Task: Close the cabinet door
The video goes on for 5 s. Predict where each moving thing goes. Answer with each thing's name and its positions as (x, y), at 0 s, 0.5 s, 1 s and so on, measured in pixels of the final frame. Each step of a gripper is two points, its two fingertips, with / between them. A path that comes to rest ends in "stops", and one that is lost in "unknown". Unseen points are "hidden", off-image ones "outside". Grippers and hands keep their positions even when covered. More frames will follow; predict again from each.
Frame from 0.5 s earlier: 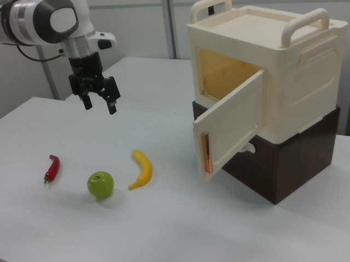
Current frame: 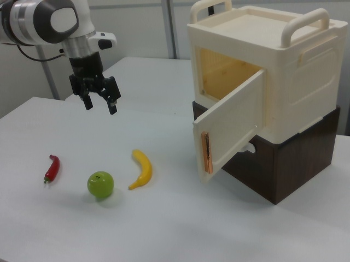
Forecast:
cream cabinet door with copper handle: (230, 124) (230, 124) (230, 124) (230, 124) (230, 124) (230, 124) (230, 124) (216, 115) (212, 102) (217, 95) (225, 88)
gripper: (114, 113)/(92, 108) (107, 115)/(101, 113) (117, 106)/(117, 106) (160, 96)/(160, 96) (209, 79)/(209, 79) (238, 92)/(237, 92) (238, 105)/(238, 105) (222, 102)/(221, 102) (212, 87)/(212, 87) (235, 75)/(235, 75) (236, 76)/(236, 75)

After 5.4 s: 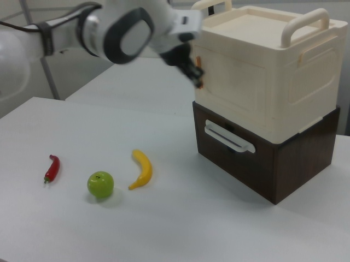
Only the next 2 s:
gripper: (200, 86)/(200, 86) (137, 98)/(137, 98) (97, 104)/(97, 104) (98, 113)/(90, 112) (104, 110)/(79, 107)

